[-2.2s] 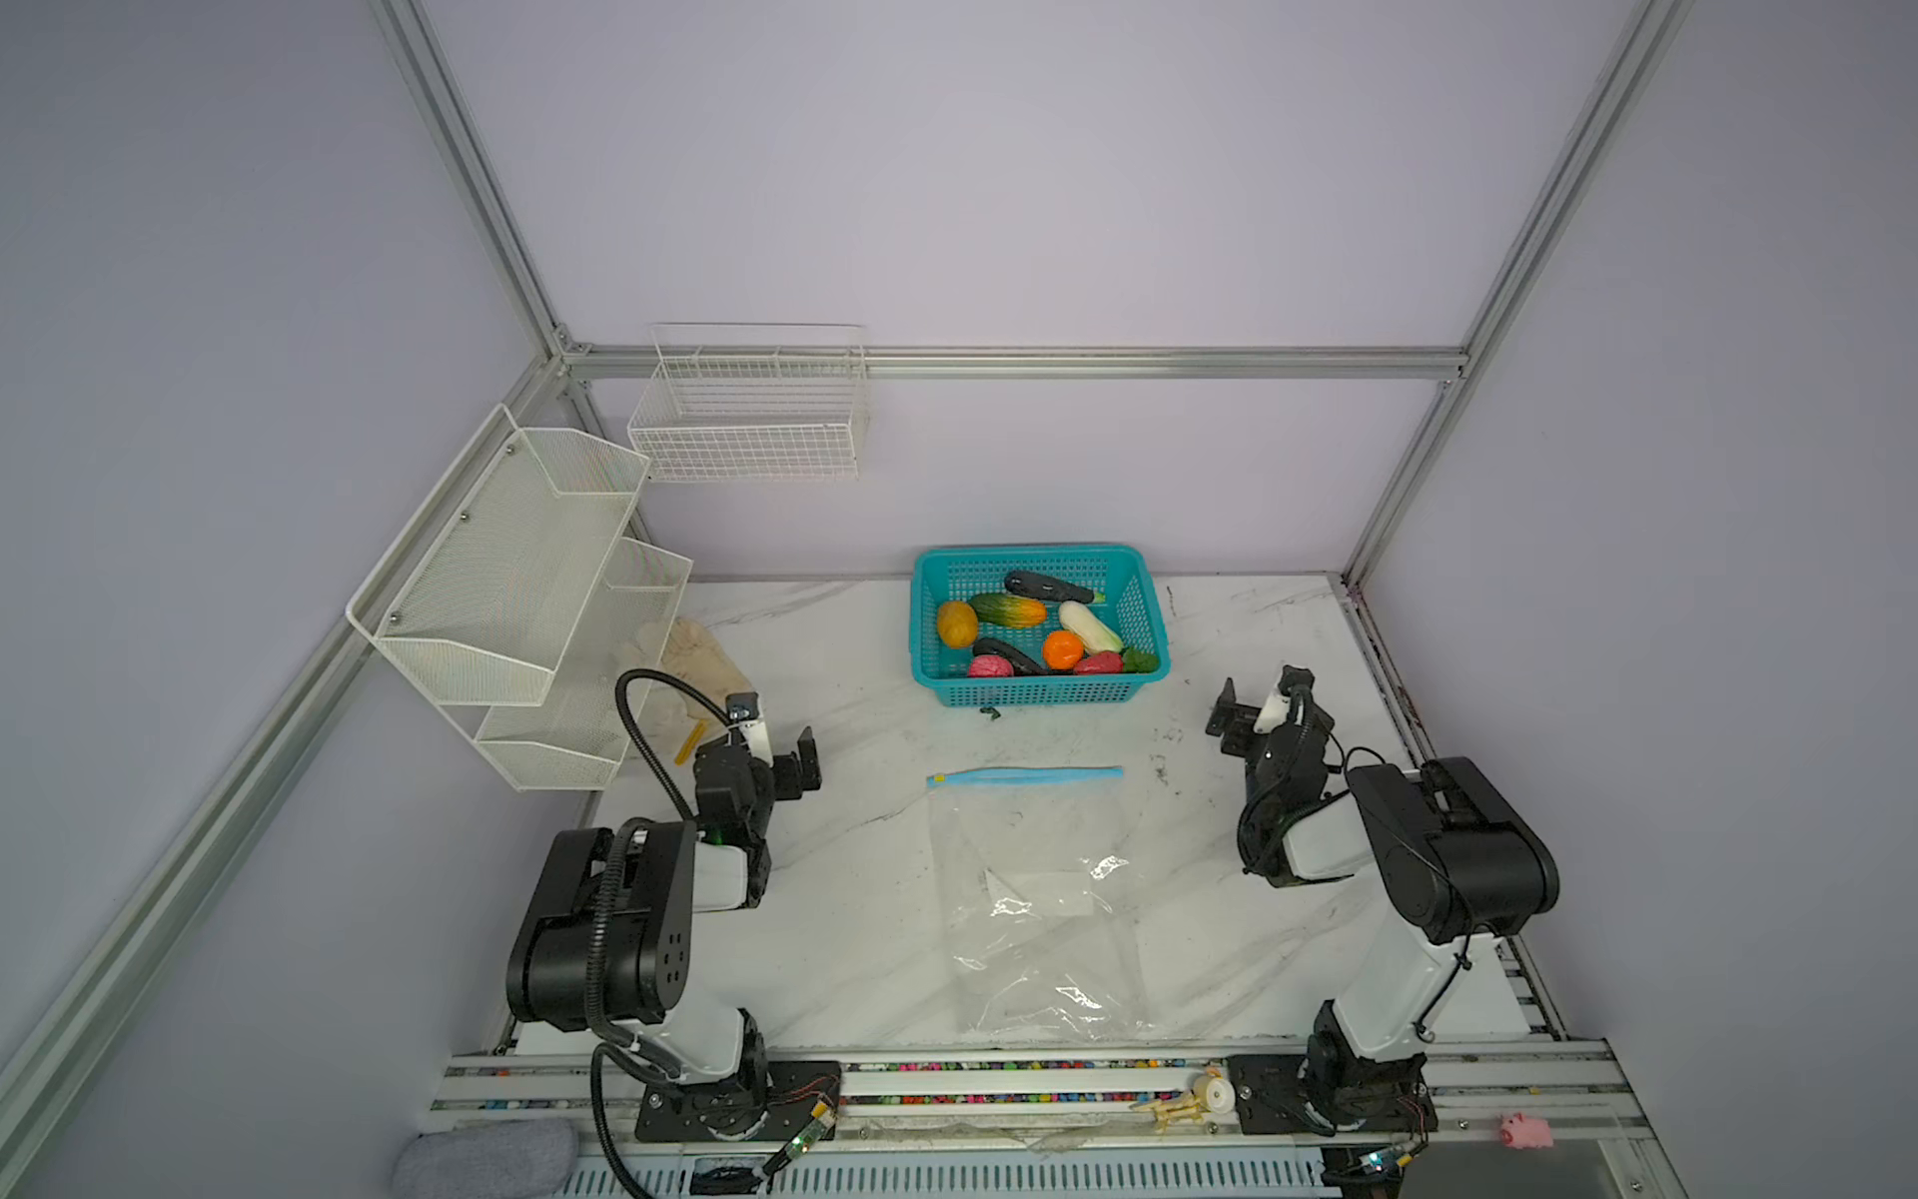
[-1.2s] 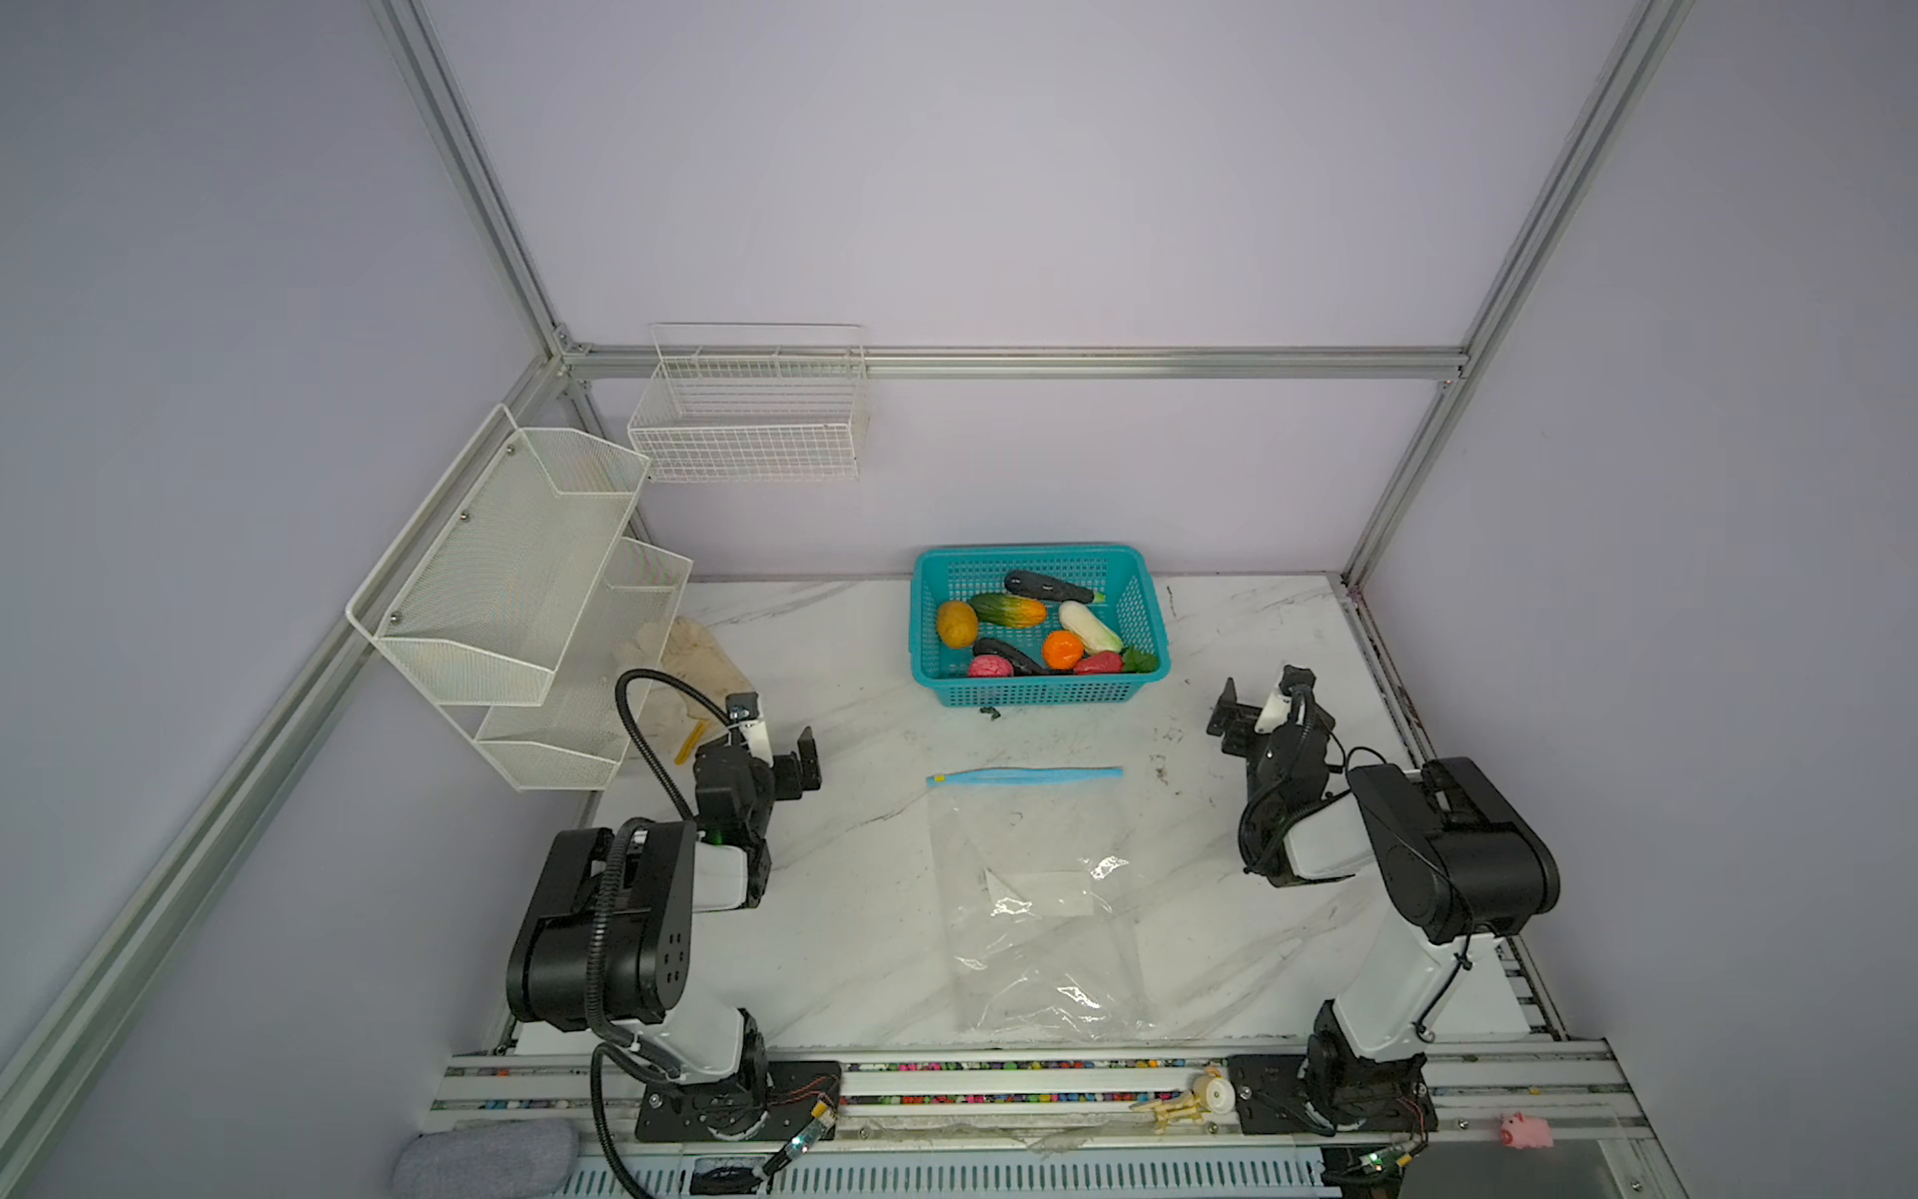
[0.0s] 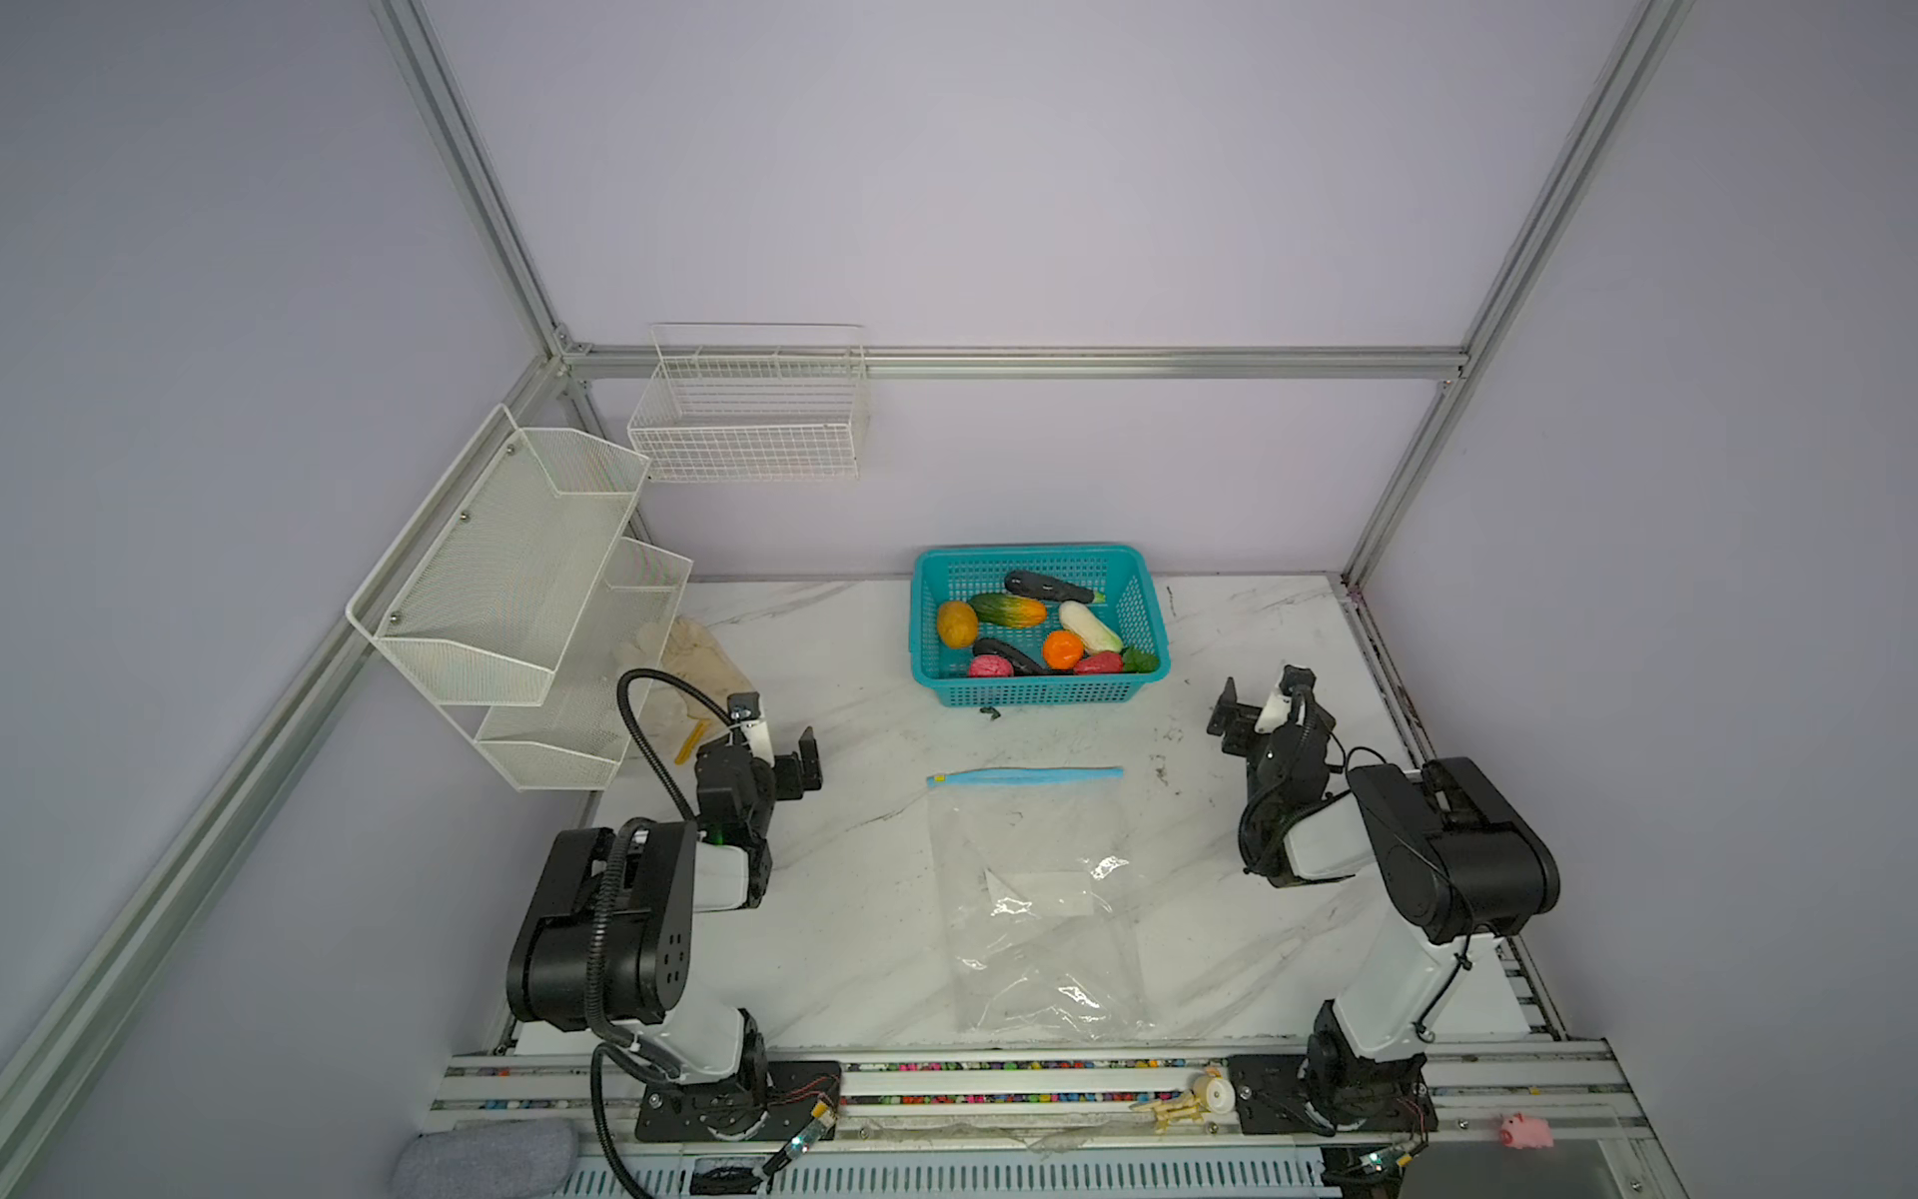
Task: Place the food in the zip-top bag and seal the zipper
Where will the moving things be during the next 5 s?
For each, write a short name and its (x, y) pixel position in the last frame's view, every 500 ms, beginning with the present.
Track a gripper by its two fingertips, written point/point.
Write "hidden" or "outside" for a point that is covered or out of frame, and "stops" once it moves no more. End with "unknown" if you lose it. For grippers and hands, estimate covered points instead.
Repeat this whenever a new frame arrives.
clear zip-top bag with blue zipper: (1037, 893) (1037, 893) (1037, 893) (1037, 893) (1037, 893) (1037, 893) (1037, 893) (1035, 885) (1013, 866) (995, 866) (992, 866)
robot's left gripper: (738, 734)/(809, 732) (740, 733)/(812, 733) (735, 722)/(809, 721) (777, 720)/(849, 711) (864, 772)/(920, 756) (915, 860)/(964, 844) (938, 881)/(986, 869) (949, 868)/(995, 855) (969, 818)/(1015, 806) (913, 816)/(964, 798) (885, 829)/(947, 810)
robot's right gripper: (1233, 681)/(1305, 696) (1229, 685)/(1301, 698) (1197, 639)/(1273, 651) (1105, 675)/(1173, 685) (1085, 781)/(1150, 783) (1086, 829)/(1151, 829) (1077, 873)/(1140, 871) (1062, 889)/(1124, 884) (1024, 892)/(1084, 884) (1026, 894)/(1087, 889) (1032, 807)/(1095, 791)

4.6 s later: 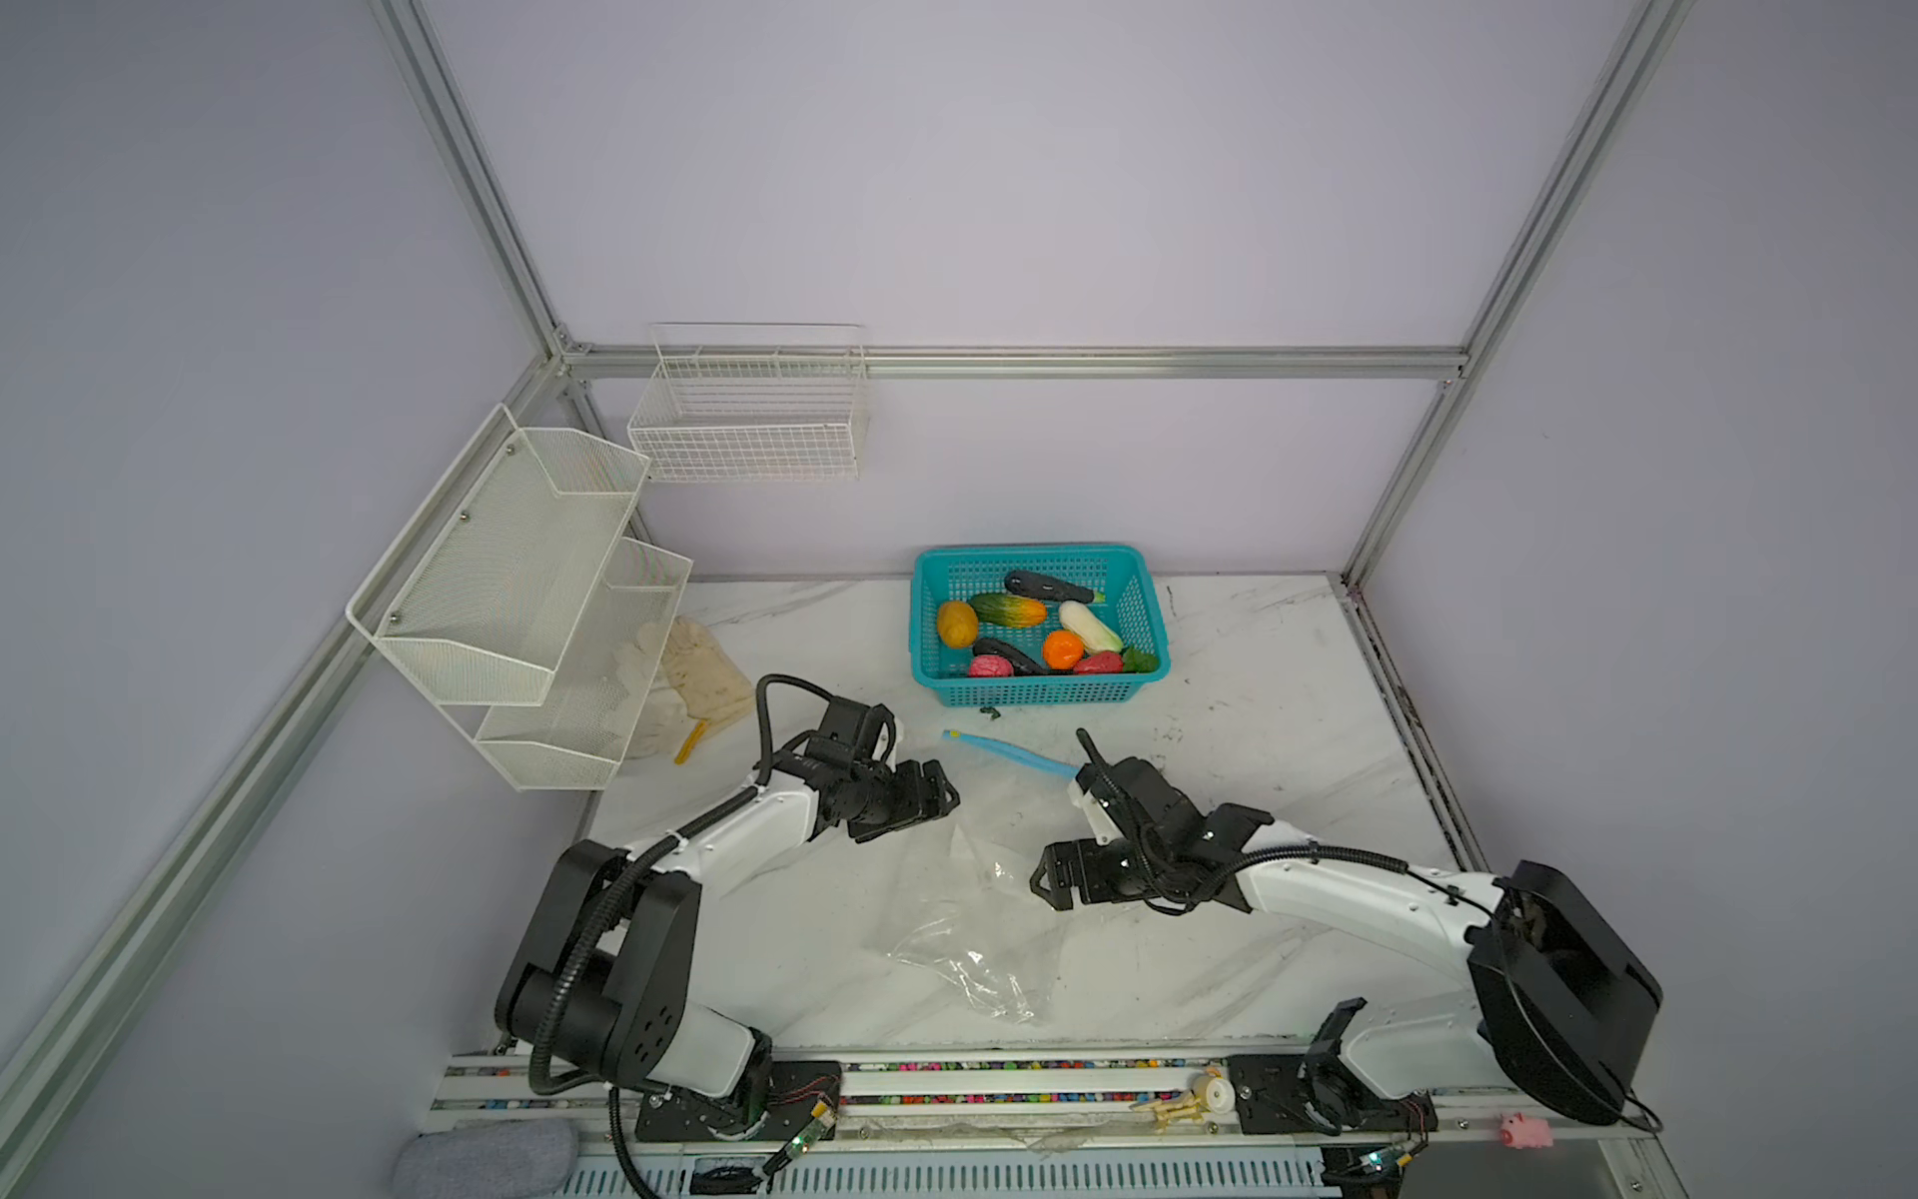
clear zip-top bag with blue zipper: (992, 866) (992, 866) (992, 866) (992, 866) (985, 870) (974, 872) (962, 875) (944, 880) stops
robot's left gripper: (905, 818)/(958, 800) (892, 846)/(955, 831) (923, 925)/(992, 921) (931, 935)/(1003, 927) (917, 952)/(992, 944) (897, 967)/(975, 961) (893, 949)/(970, 935) (880, 913)/(952, 888) (886, 895)/(952, 868) (890, 862)/(953, 836) (886, 852)/(950, 832)
robot's right gripper: (1033, 886)/(1095, 880) (1036, 784)/(1097, 768) (1043, 769)/(1099, 747) (1045, 784)/(1100, 765) (1050, 798)/(1103, 787) (1053, 818)/(1104, 813) (1037, 834)/(1088, 826) (1027, 859)/(1077, 850) (1026, 878)/(1074, 870) (1043, 851)/(1090, 847) (1051, 829)/(1084, 831)

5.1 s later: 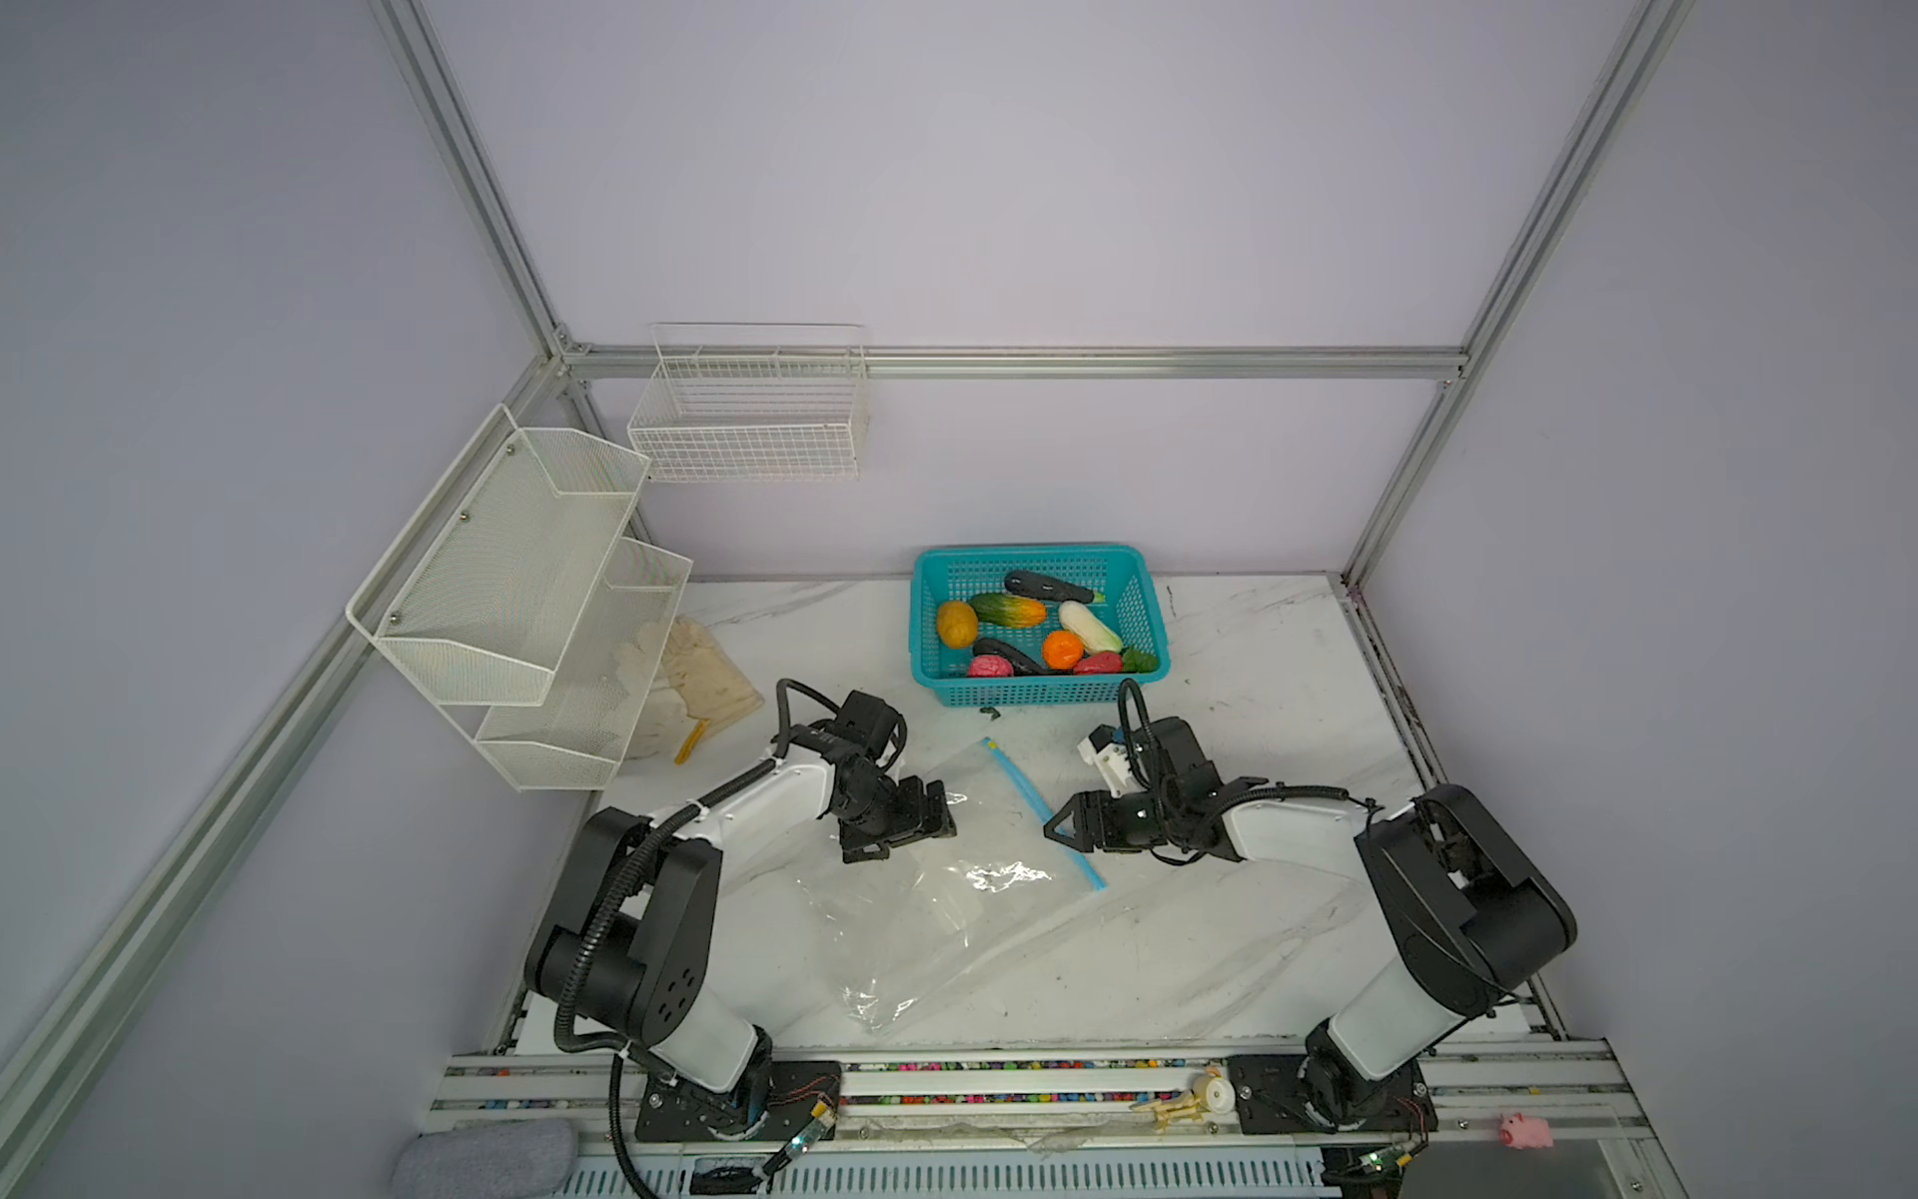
clear zip-top bag with blue zipper: (944, 878) (941, 878) (944, 878) (944, 878) (933, 875) (901, 868) (893, 857) (894, 850) stops
robot's left gripper: (892, 852)/(954, 833) (913, 862)/(975, 847) (924, 856)/(983, 841) (925, 855)/(984, 839) (930, 845)/(987, 826) (934, 814)/(988, 795) (967, 786)/(1020, 769) (976, 796)/(1016, 790) (993, 793)/(1014, 791) (1000, 796)/(1002, 796) (996, 791)/(997, 791)
robot's right gripper: (1047, 831)/(1077, 833) (1042, 833)/(1063, 835) (1043, 838)/(1055, 840) (1045, 844)/(1057, 846) (1044, 845)/(1046, 846) (1015, 837)/(1016, 837) (1001, 834)/(1003, 833) (1000, 831)/(1002, 830) (999, 829)/(1001, 829) (996, 832)/(998, 831) (989, 822)/(1009, 810)

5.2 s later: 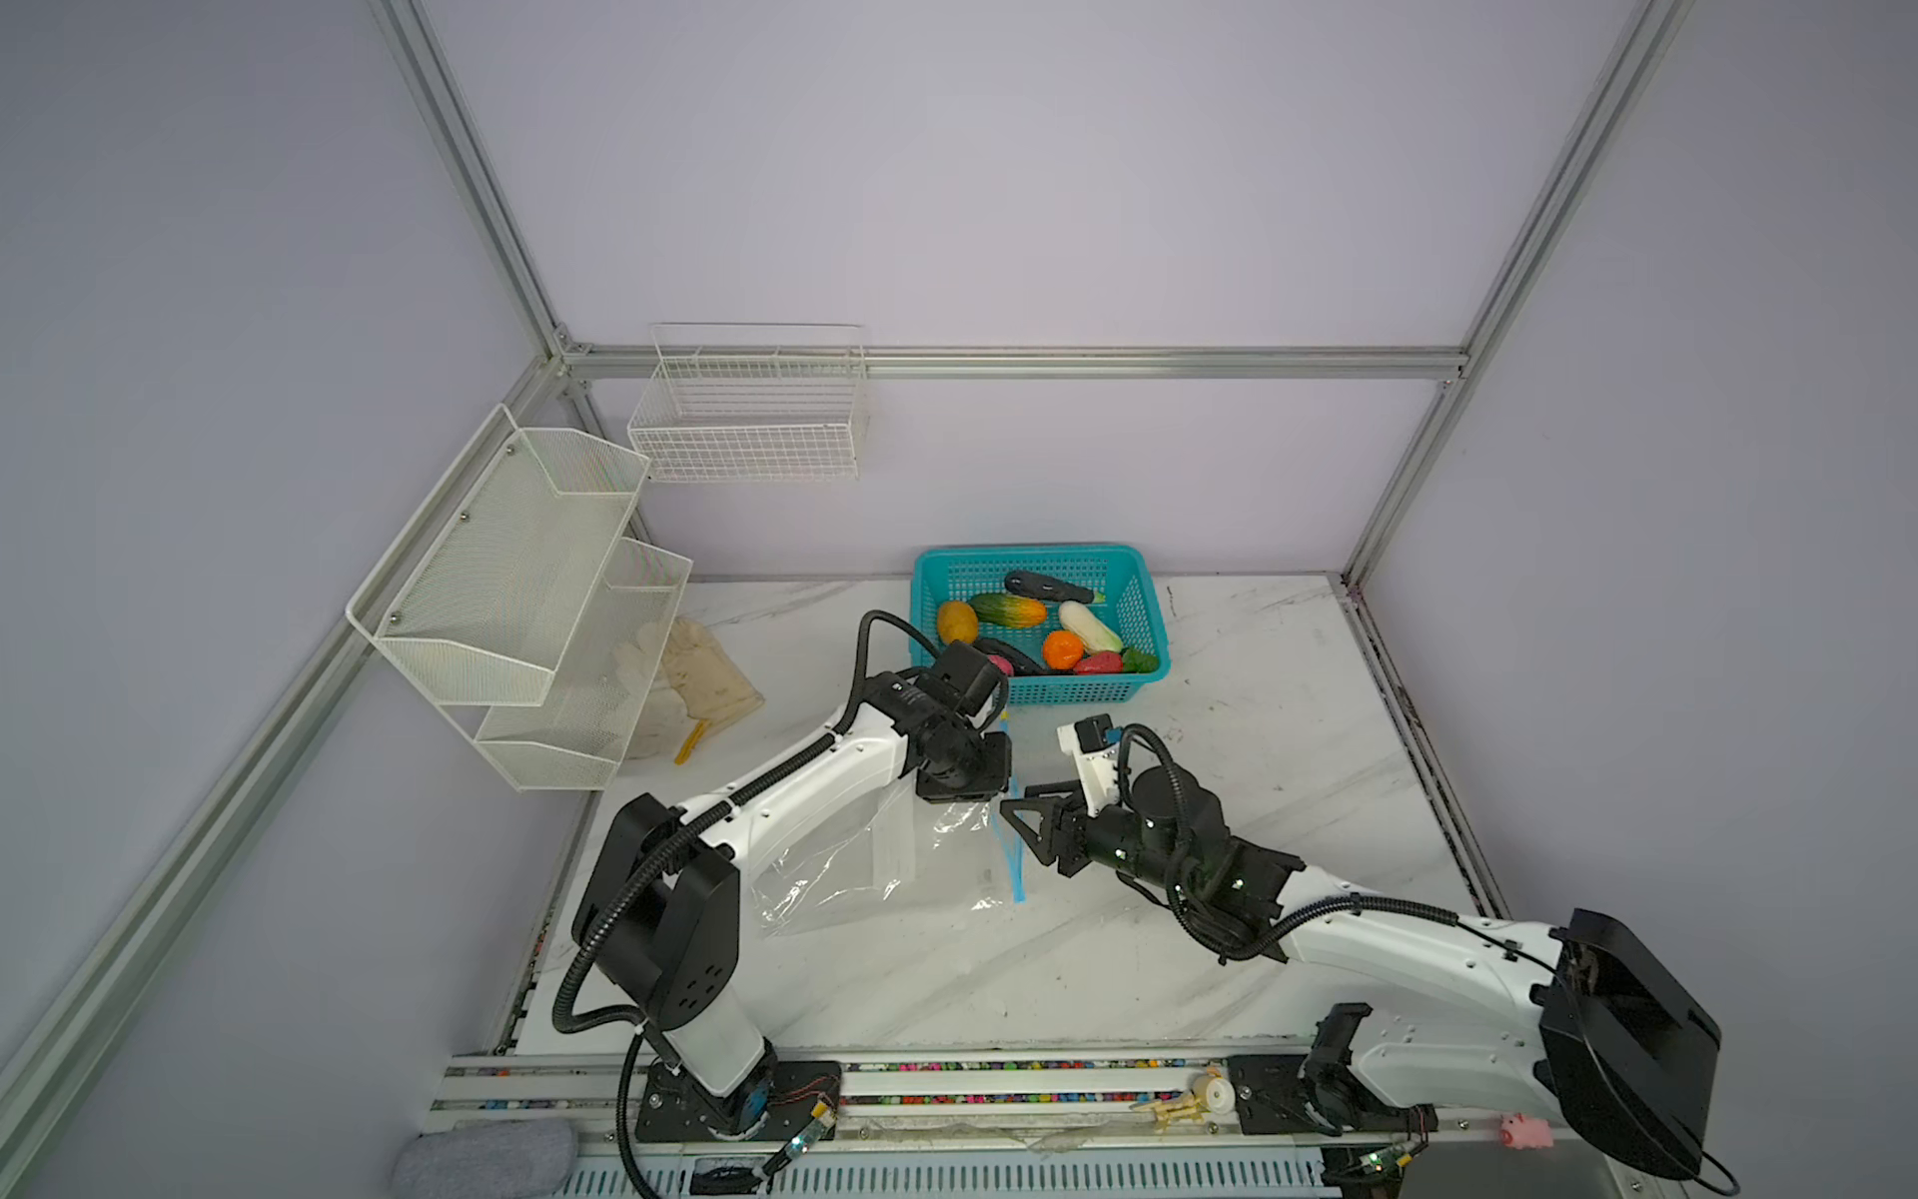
robot's right gripper: (1003, 805)/(1027, 793) (1013, 789)/(1042, 783) (1020, 787)/(1049, 783) (1015, 780)/(1046, 776) (1046, 695)/(1082, 693) (1061, 623)/(1097, 618) (1077, 608)/(1109, 598) (1087, 622)/(1116, 612) (1082, 632)/(1114, 622) stops

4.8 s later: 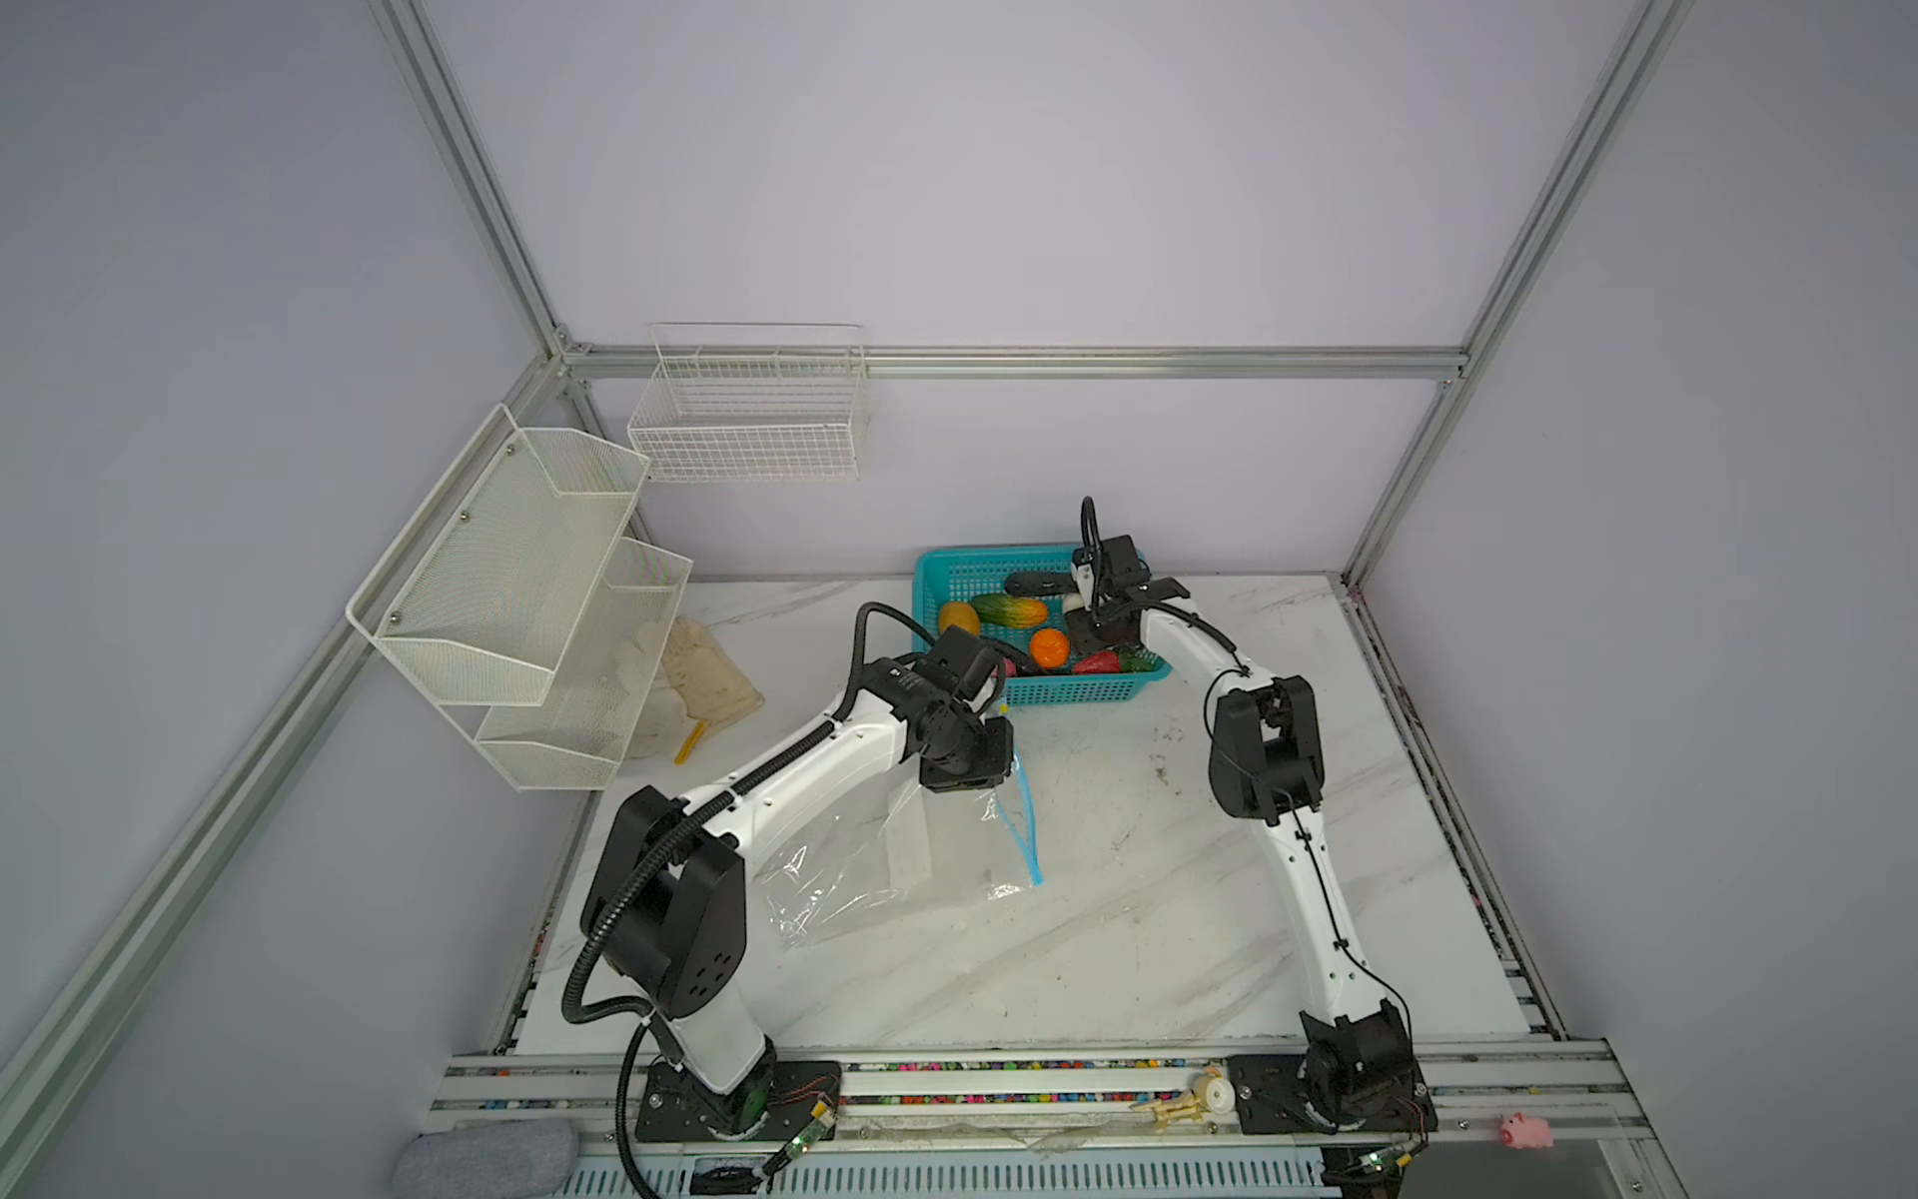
clear zip-top bag with blue zipper: (902, 836) (902, 836) (905, 836) (913, 828) (917, 824) (917, 821) (918, 817) stops
white radish with green leaves: (1106, 632) (1106, 617) (1115, 599) (1129, 624) (1115, 682) (1107, 744) (1112, 769) (1098, 773) (1084, 777) (1056, 786) (1005, 803)
dark purple eggplant: (1049, 585) (1040, 576) (1031, 570) (1049, 588) (1066, 608) stops
robot's right gripper: (1074, 635)/(1107, 625) (1075, 618)/(1105, 608) (1085, 595)/(1116, 583) (1102, 621)/(1133, 609) (1077, 678)/(1108, 667) (1072, 758)/(1100, 741) (1073, 785)/(1095, 762) (1056, 798)/(1076, 774) (1029, 787)/(1049, 765) (1013, 798)/(1035, 772) (1014, 787)/(1042, 756)

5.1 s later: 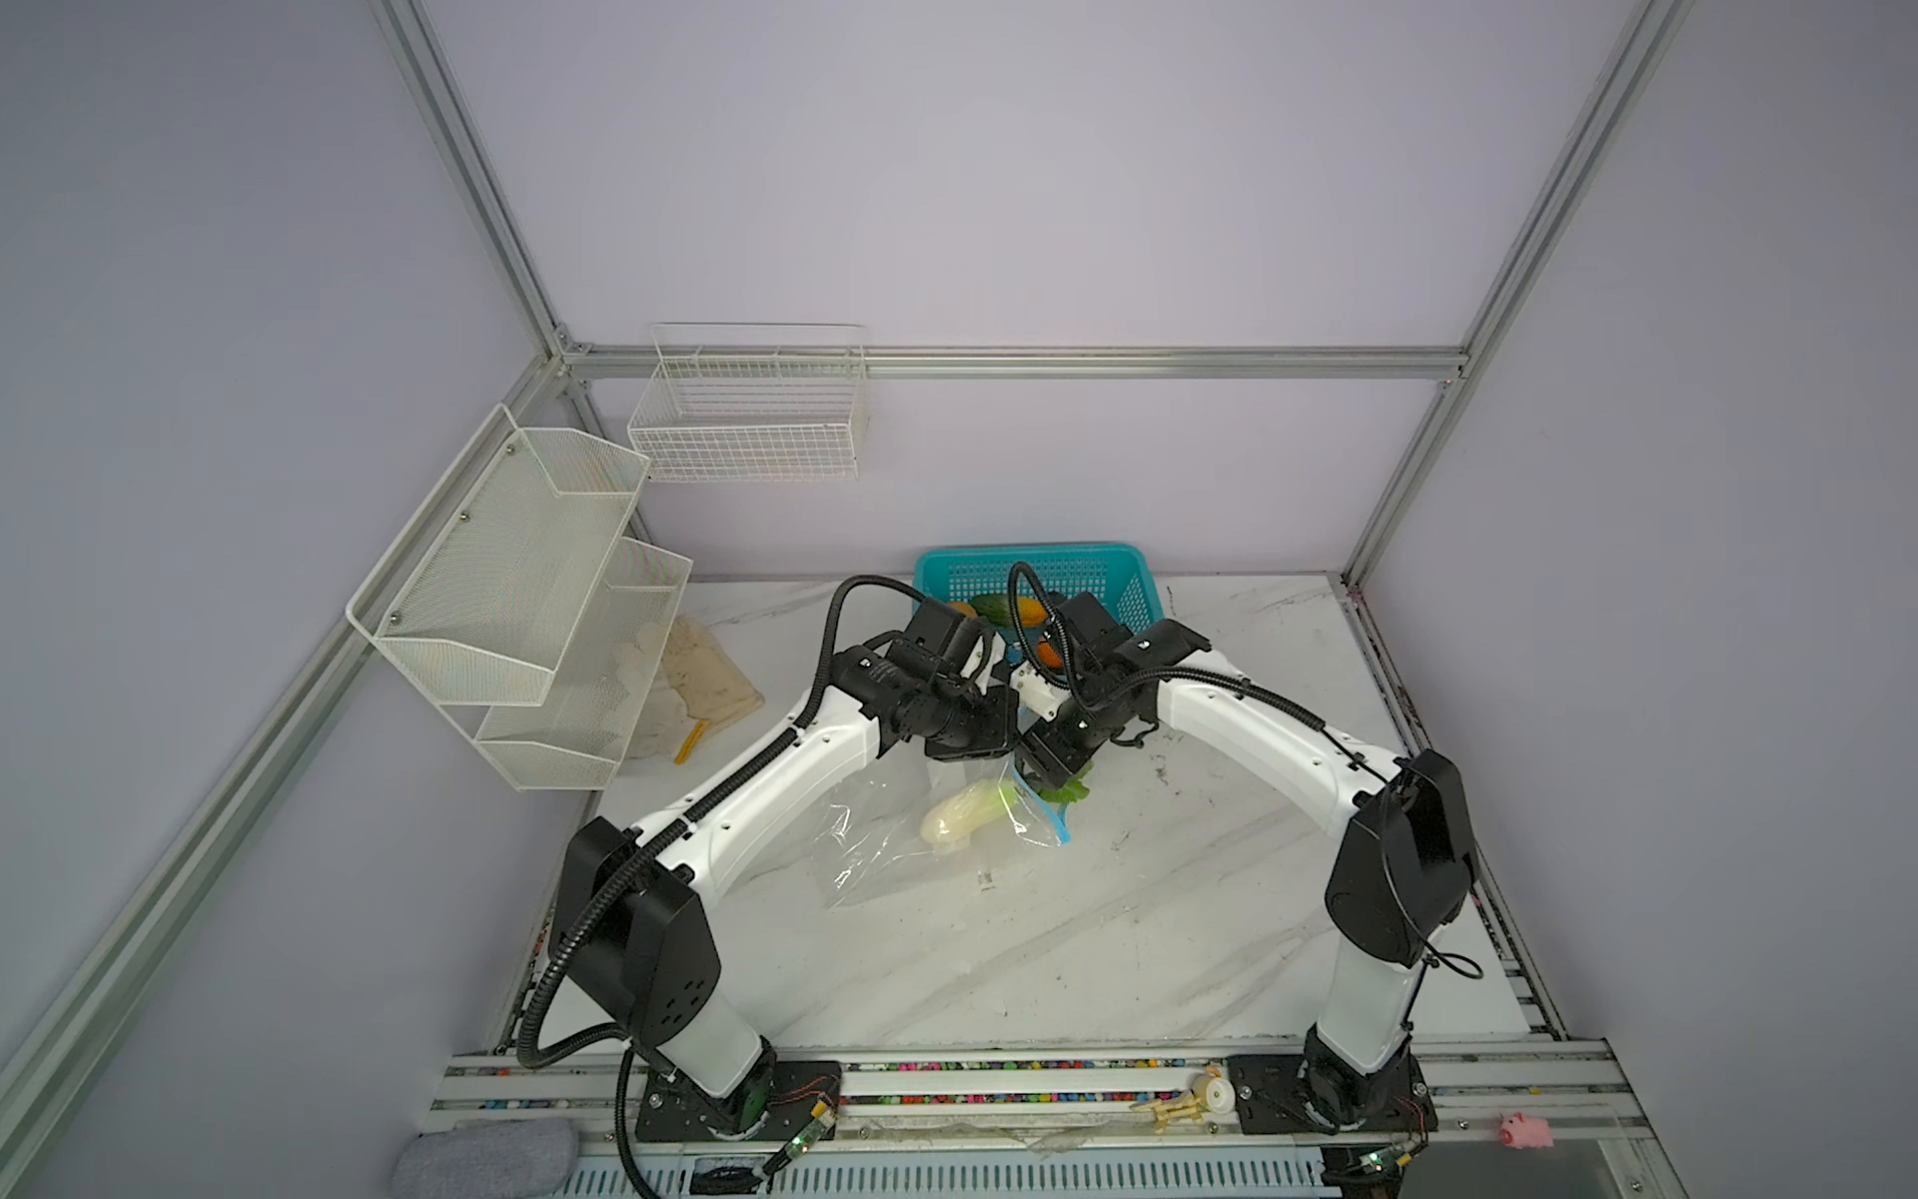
white radish with green leaves: (995, 806) (993, 813) (990, 819) (985, 824) (978, 828) (973, 829) (972, 826) (971, 824) (968, 824) (947, 818) (930, 842)
robot's left gripper: (1019, 744)/(1021, 744) (1016, 750)/(1017, 750) (1014, 753)/(1015, 753) (1011, 756)/(1012, 756) (1007, 758)/(1009, 758) (997, 759)/(998, 759) (993, 754)/(994, 754) (993, 754)/(994, 754) (993, 754)/(994, 754) (986, 745)/(988, 744) (968, 727)/(970, 727)
robot's right gripper: (1017, 779)/(1046, 748) (1081, 705)/(1111, 692) (1062, 738)/(1085, 730) (1042, 754)/(1059, 748) (1039, 754)/(1045, 751) (1027, 734)/(1029, 733) (1023, 742)/(1039, 735) (1034, 751)/(1051, 745) (1029, 754)/(1033, 753) (1015, 740)/(1017, 739) (1002, 729)/(1003, 729)

